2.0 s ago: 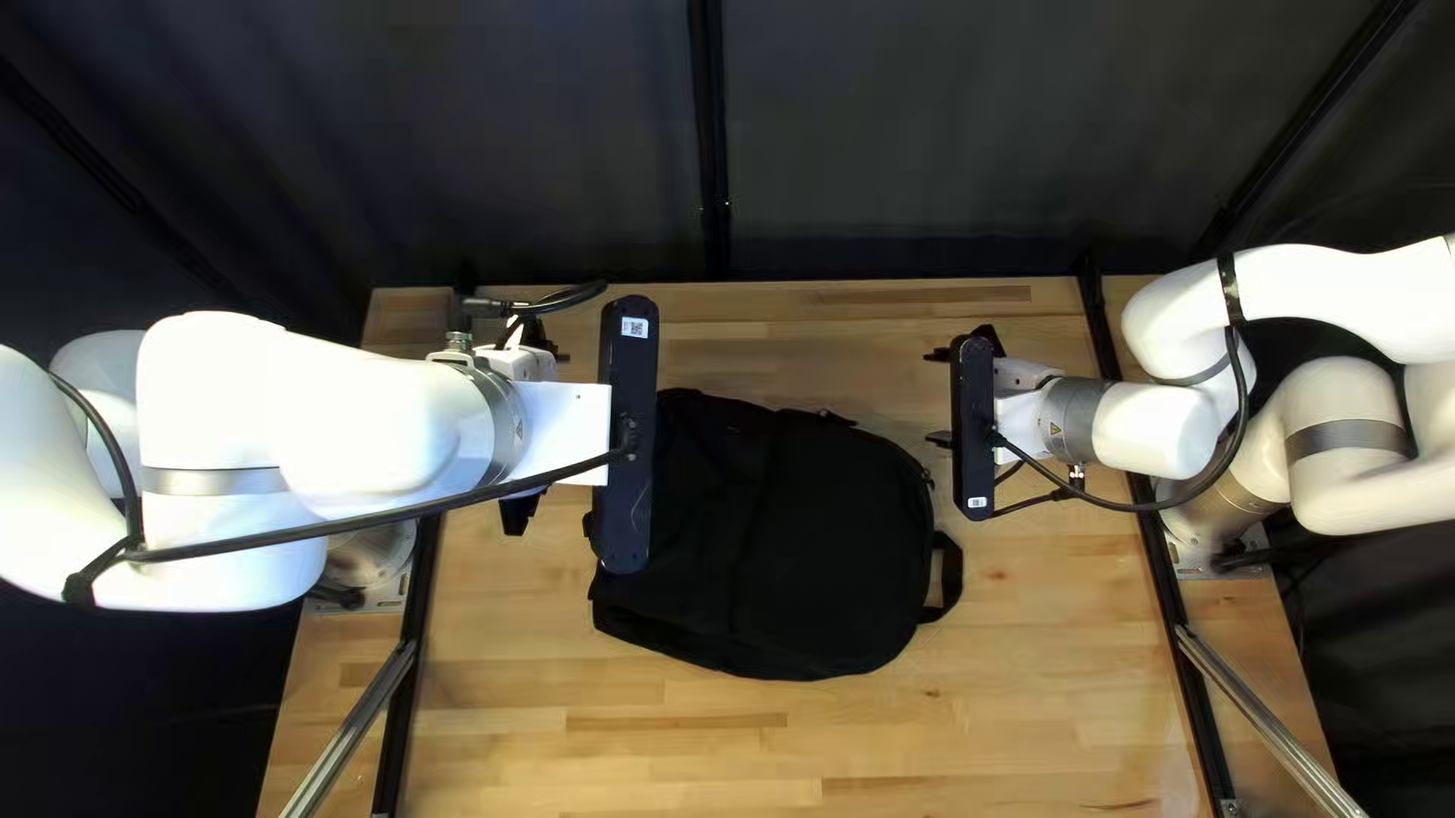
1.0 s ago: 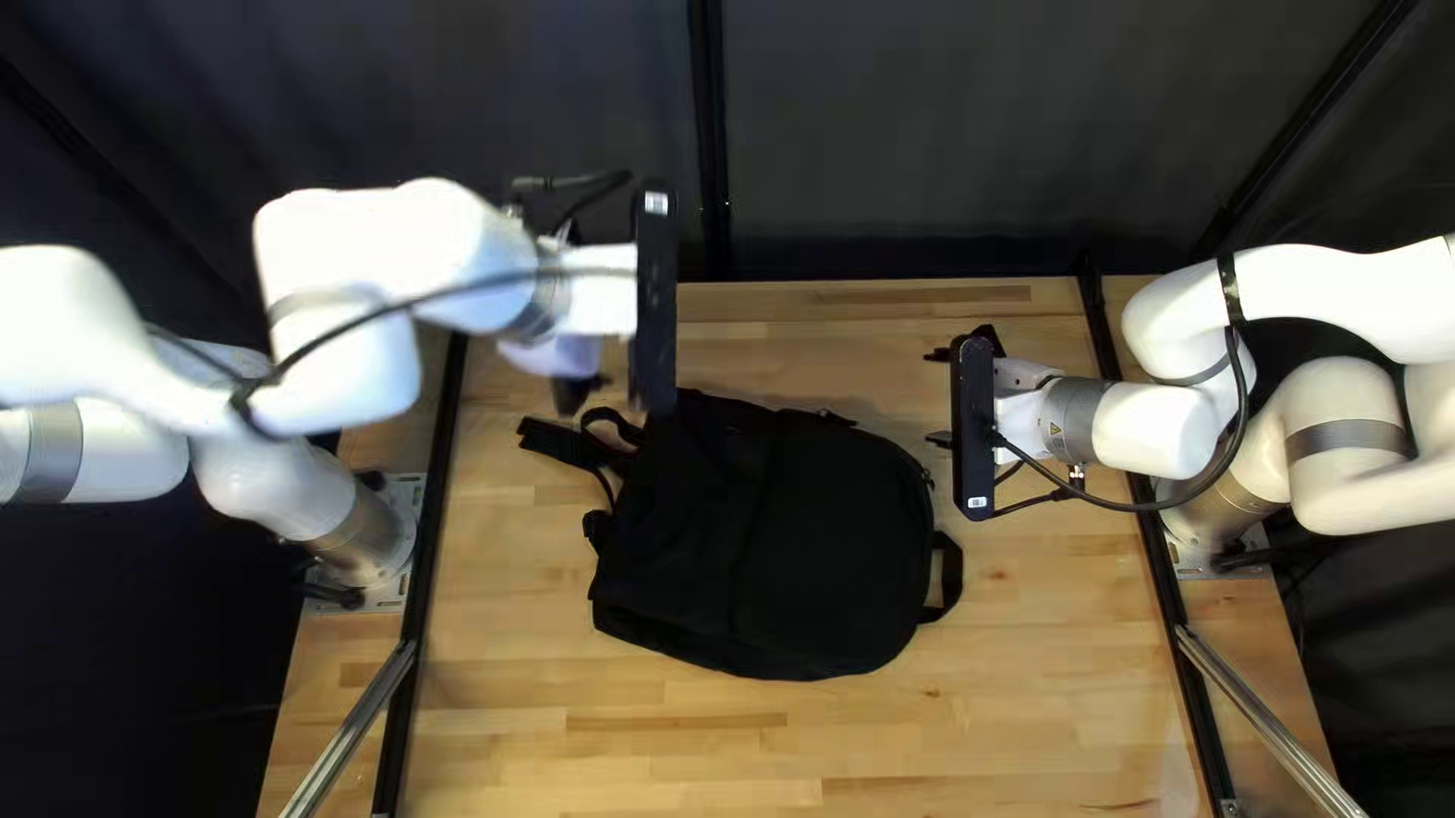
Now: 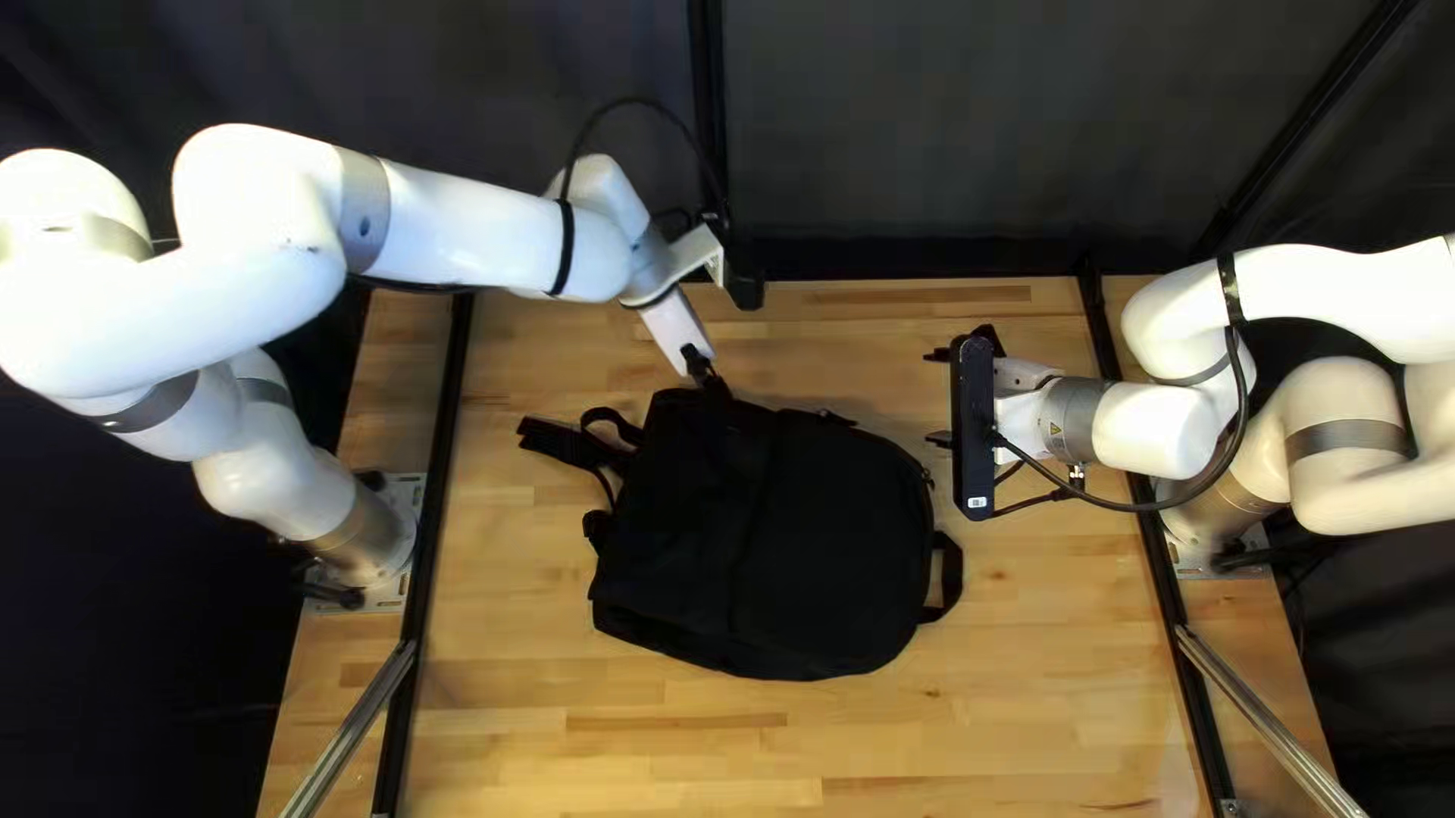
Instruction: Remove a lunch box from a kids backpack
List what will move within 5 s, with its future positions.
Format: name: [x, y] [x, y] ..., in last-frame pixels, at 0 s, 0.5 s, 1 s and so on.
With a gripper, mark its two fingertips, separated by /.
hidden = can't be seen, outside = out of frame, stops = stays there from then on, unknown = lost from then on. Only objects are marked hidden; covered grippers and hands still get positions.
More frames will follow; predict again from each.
black backpack: [762, 536] [762, 536] [762, 537] [760, 533] [746, 496] [733, 489] stops
robot's left gripper: [700, 357]/[721, 396] [731, 386]/[751, 428] [758, 429]/[758, 429] [761, 433]/[761, 433] [736, 386]/[736, 386] [703, 380]/[703, 380] stops
robot's right gripper: [933, 431]/[930, 356] [933, 431]/[930, 356] [933, 431]/[930, 356] [933, 431]/[930, 356] [933, 431]/[930, 356] [933, 432]/[930, 357] [927, 441]/[925, 366] [907, 430]/[899, 363] [888, 417]/[881, 350] [875, 408]/[867, 357] [881, 421]/[872, 371]

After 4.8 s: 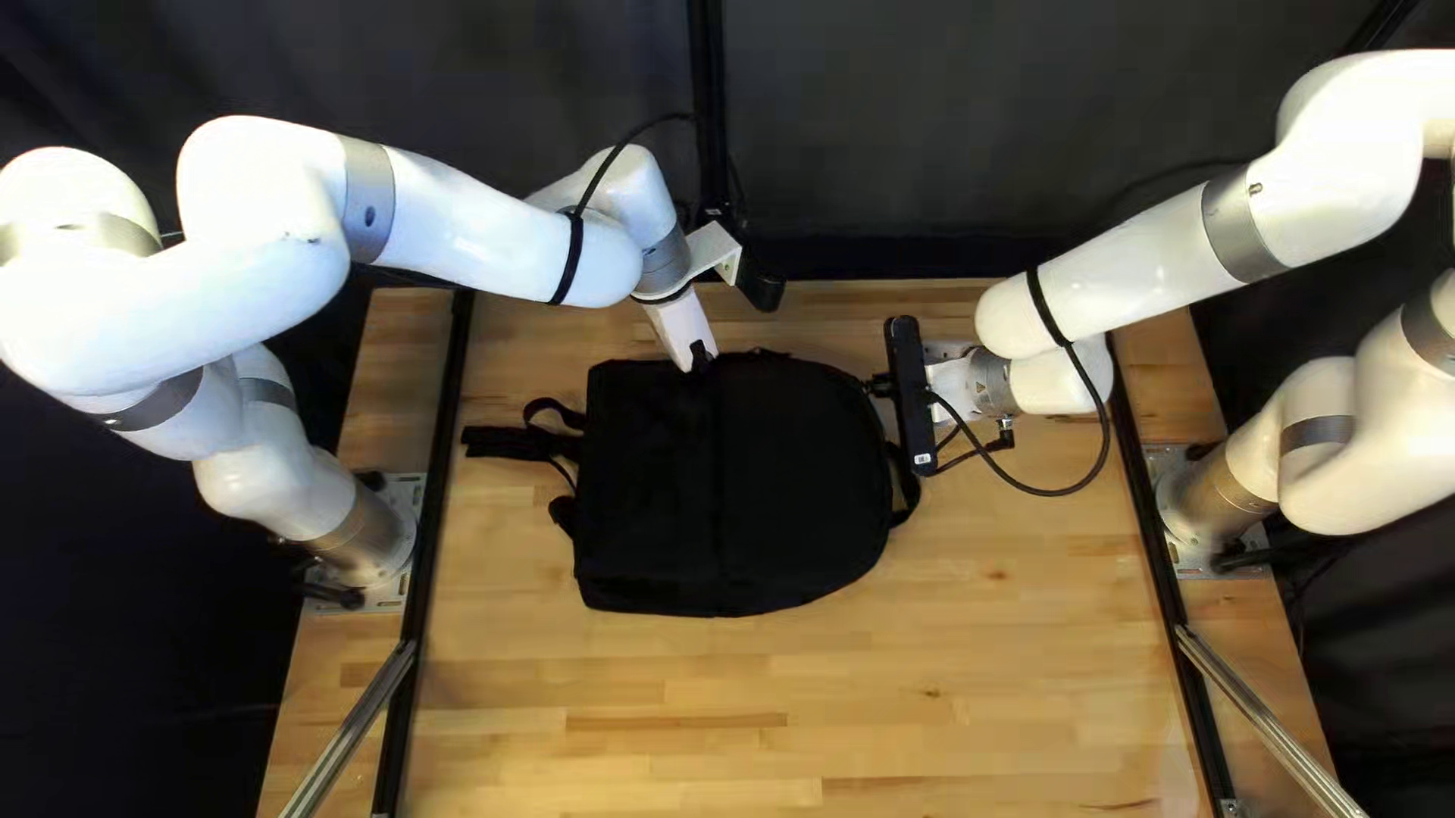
robot's right gripper: [877, 414]/[868, 364] [878, 441]/[868, 389] [883, 470]/[869, 419] [887, 490]/[871, 439] [888, 506]/[871, 455] [886, 524]/[867, 473] [882, 543]/[862, 492] [877, 557]/[854, 506] [878, 568]/[854, 518] [882, 576]/[855, 526] [877, 585]/[848, 535]

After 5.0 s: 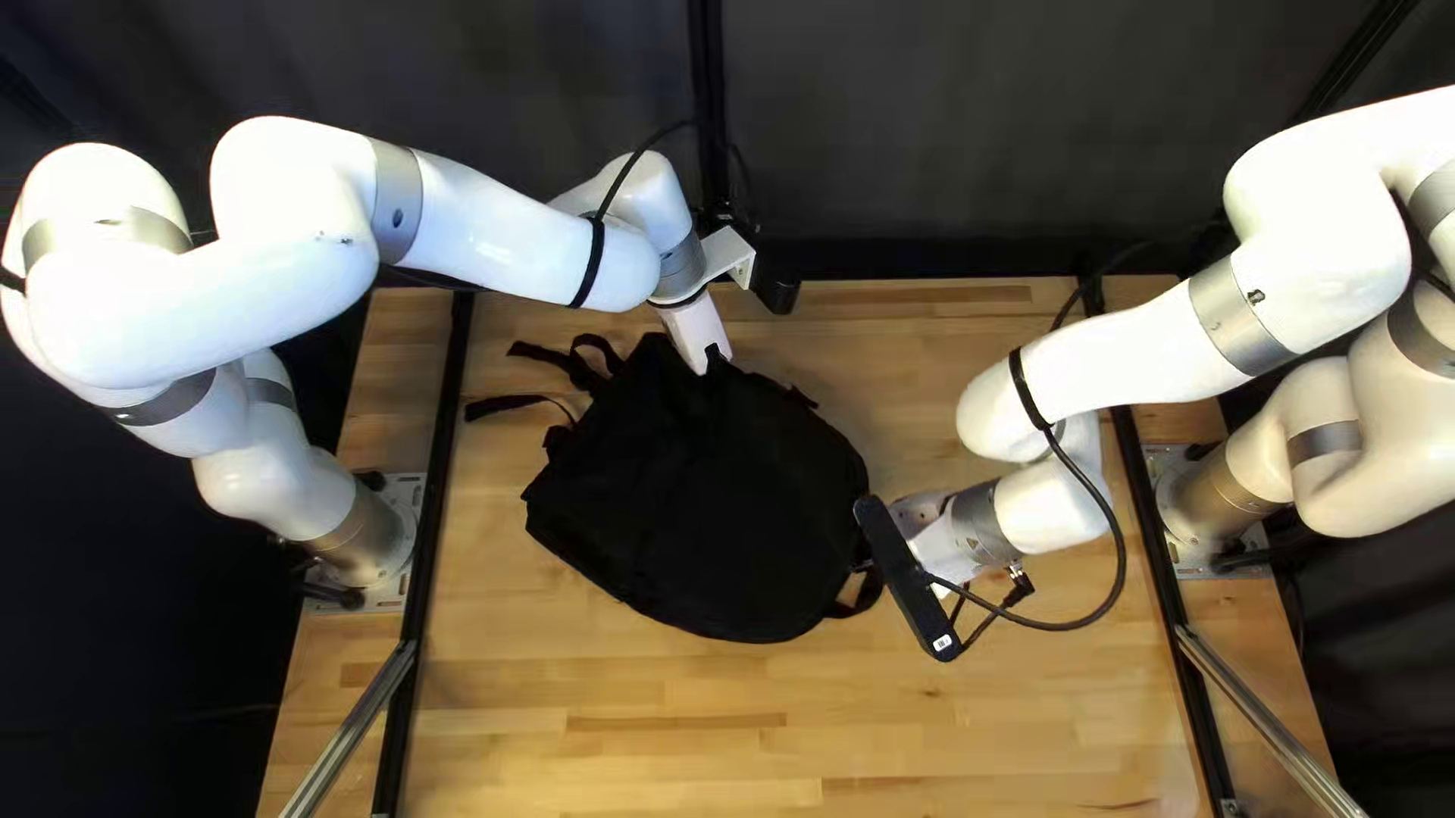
black backpack: [700, 489] [698, 492] [697, 497] [693, 504] [681, 508] [668, 507] stops
robot's left gripper: [714, 383]/[714, 383] [715, 382]/[715, 382] [697, 357]/[729, 398] [685, 350]/[719, 399] [653, 394]/[693, 451] [601, 445]/[645, 506] [598, 450]/[641, 511] [580, 430]/[623, 497] [552, 392]/[587, 478] [594, 489]/[607, 583] [643, 529]/[643, 622]
robot's right gripper: [877, 586]/[848, 536] [870, 594]/[840, 545] [859, 605]/[828, 556] [850, 614]/[818, 565] [814, 627]/[781, 578] [799, 634]/[754, 568] [870, 560]/[818, 503] [872, 505]/[813, 463] [862, 506]/[800, 471] [828, 507]/[760, 493] [795, 512]/[790, 512]

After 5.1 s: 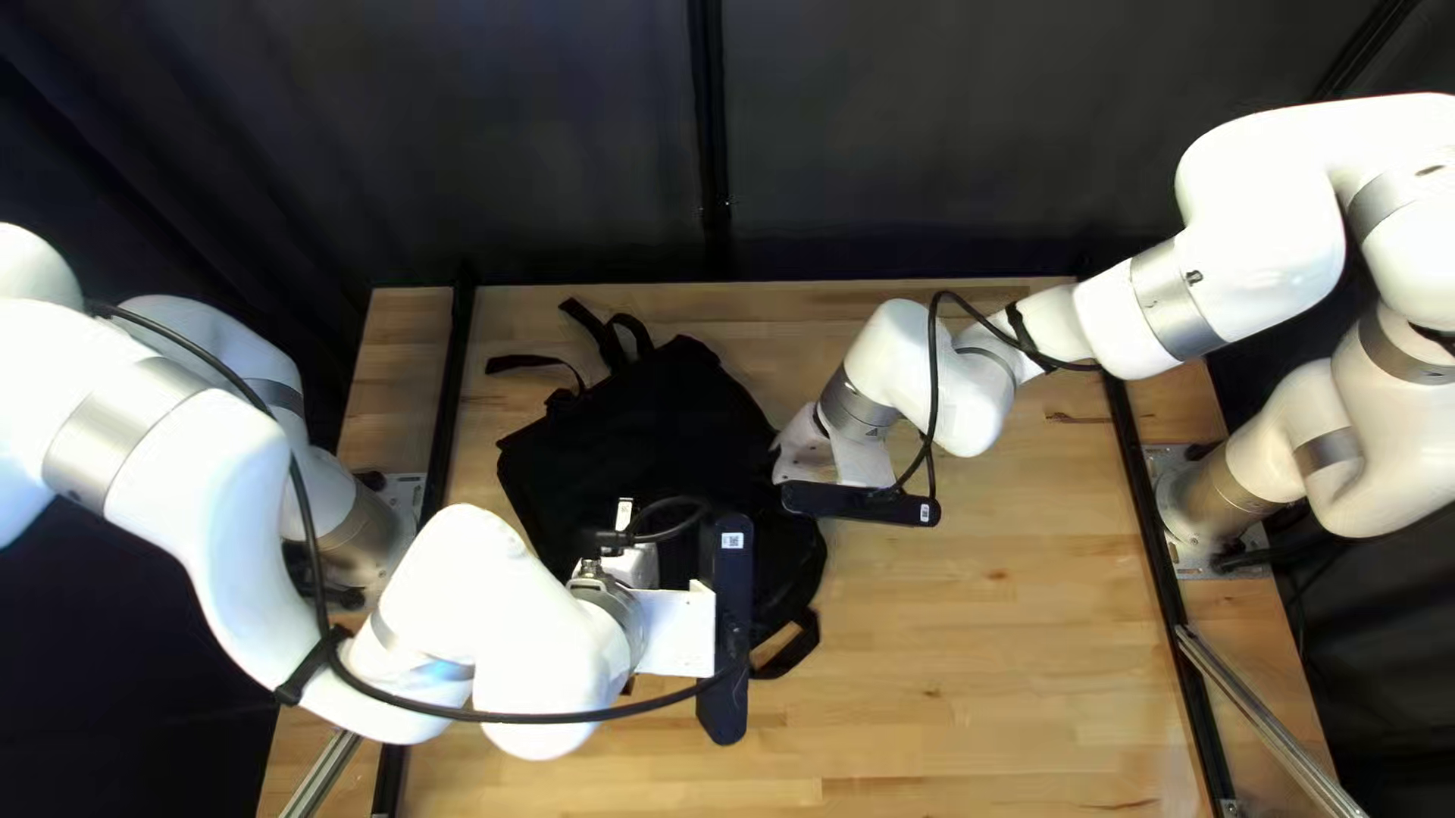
black backpack: [666, 507] [675, 506] [743, 496] [812, 479] [814, 458] [816, 447] [818, 437] stops
robot's left gripper: [643, 529]/[642, 622] [639, 528]/[637, 621] [638, 524]/[636, 617] [637, 520]/[635, 613] [614, 496]/[630, 584] [578, 501]/[629, 565] [578, 509]/[634, 568] [571, 518]/[632, 569] [584, 519]/[644, 570] [620, 538]/[669, 595] [661, 522]/[700, 585]
robot's right gripper: [790, 512]/[790, 512] [794, 511]/[794, 511] [841, 523]/[841, 523] [910, 520]/[910, 520] [845, 507]/[845, 507] [830, 483]/[830, 483] [842, 481]/[842, 481] [835, 481]/[835, 481] [828, 475]/[828, 475] [837, 484]/[837, 484] [838, 487]/[838, 487]

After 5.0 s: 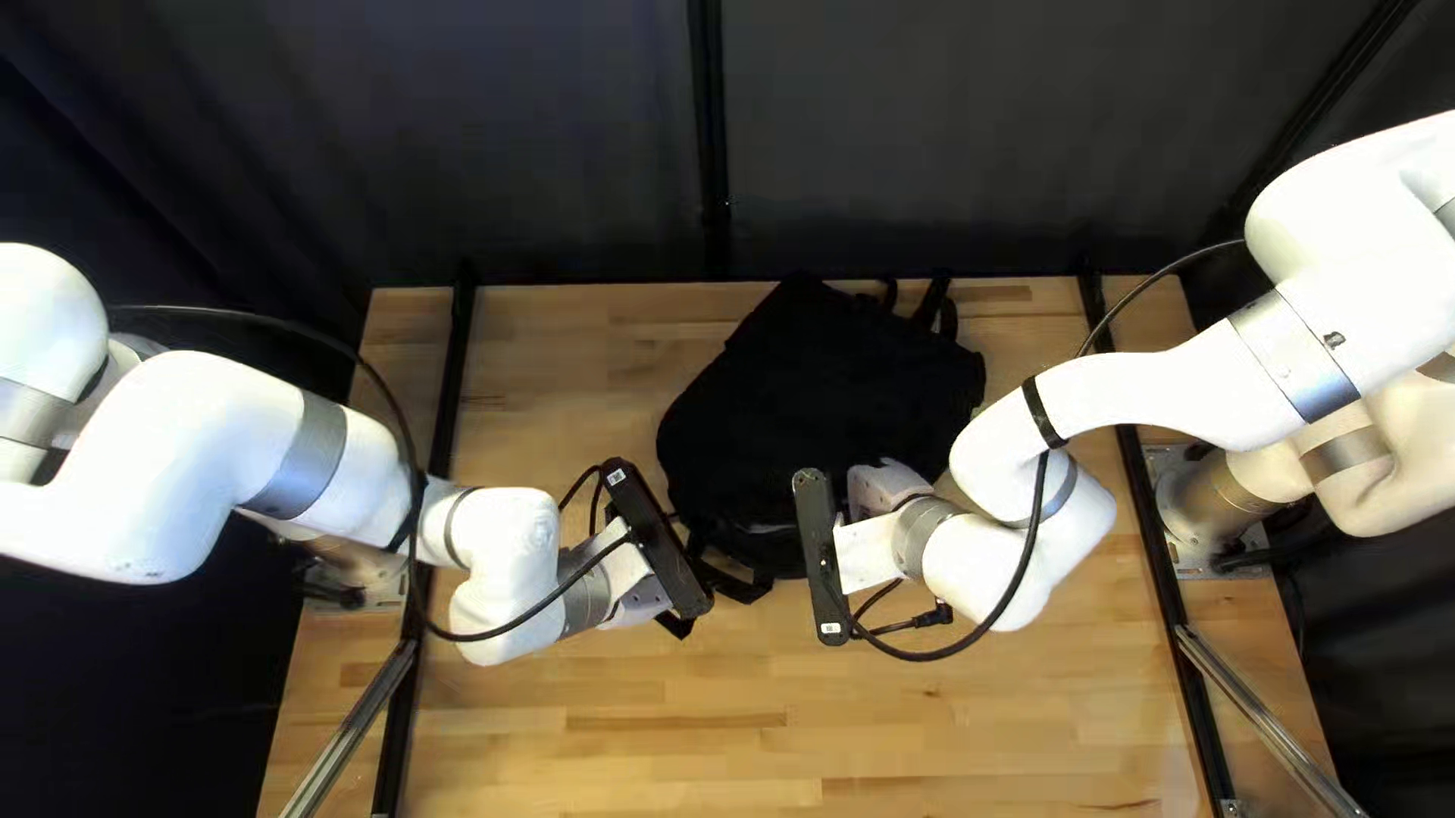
black backpack: [821, 434] [823, 437] [830, 444] [838, 451] [850, 461] [863, 472] [868, 473] [872, 472] stops
robot's left gripper: [664, 520]/[702, 583] [713, 543]/[713, 543] [703, 544]/[703, 544] [696, 534]/[696, 534] [693, 526]/[693, 526] [689, 503]/[689, 503] [683, 472]/[683, 472] [697, 450]/[697, 450] [706, 436]/[706, 436] [705, 419]/[705, 419] [722, 407]/[722, 407]
robot's right gripper: [839, 488]/[839, 488] [841, 493]/[841, 493] [844, 498]/[844, 498] [859, 520]/[859, 520] [872, 538]/[872, 538] [879, 556]/[879, 556] stops

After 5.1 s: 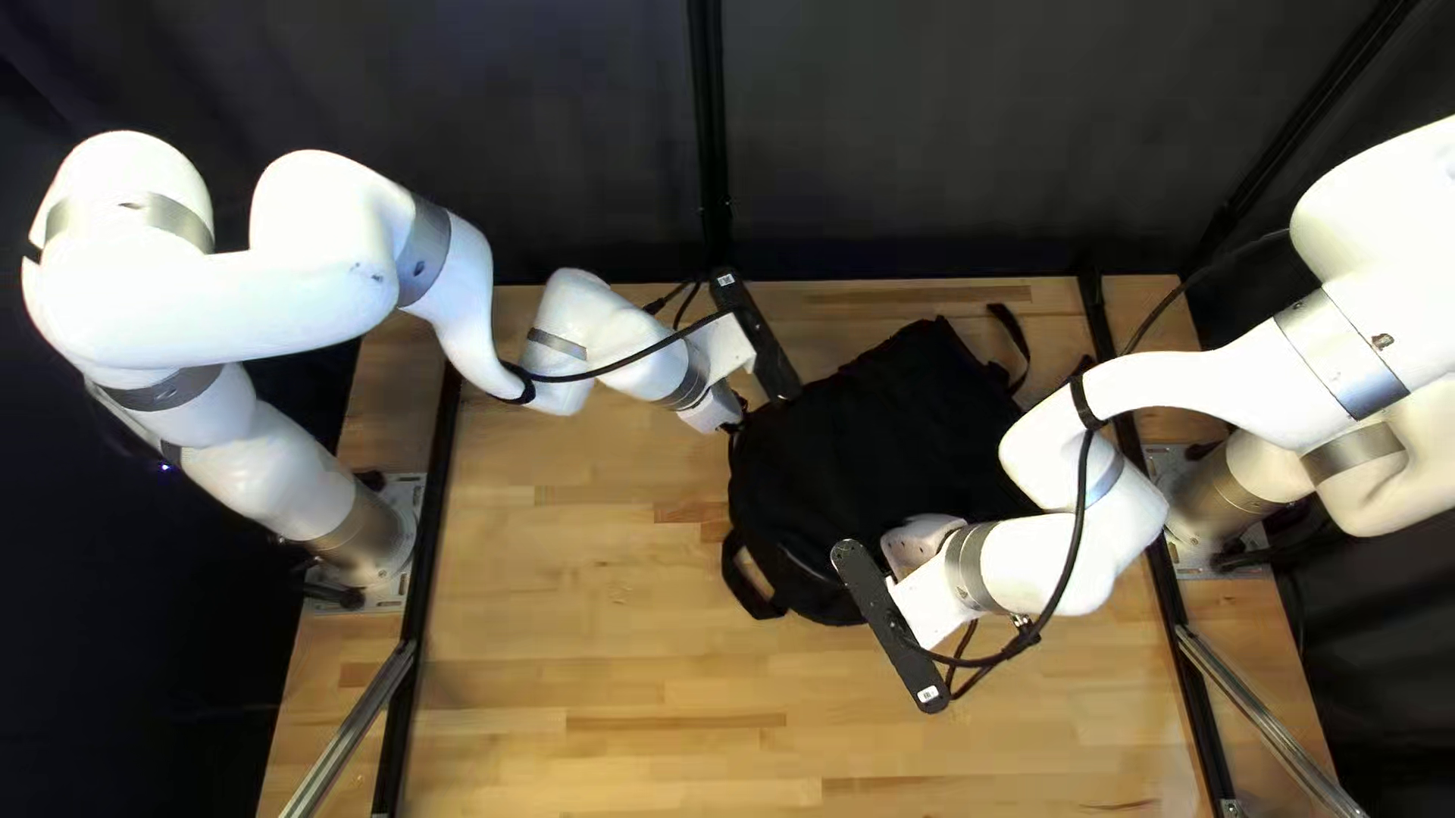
black backpack: [882, 470] [885, 469] [889, 468] [890, 468] [896, 461] [914, 449] [930, 439] stops
robot's left gripper: [725, 406]/[725, 406] [733, 398]/[733, 398] [749, 389]/[749, 389] [737, 359]/[765, 419] [693, 401]/[719, 464] [675, 436]/[700, 503] [638, 469]/[664, 539] [634, 493]/[659, 563] [630, 511]/[655, 582] [625, 524]/[650, 594] [625, 531]/[651, 600]
robot's right gripper: [880, 566]/[880, 566] [880, 564]/[880, 564] [876, 564]/[876, 564] [875, 561]/[875, 561] [895, 538]/[895, 538] [936, 522]/[936, 522] [962, 505]/[961, 504] [999, 515]/[947, 454] [913, 556]/[874, 484] [862, 553]/[837, 479] [859, 520]/[844, 467]

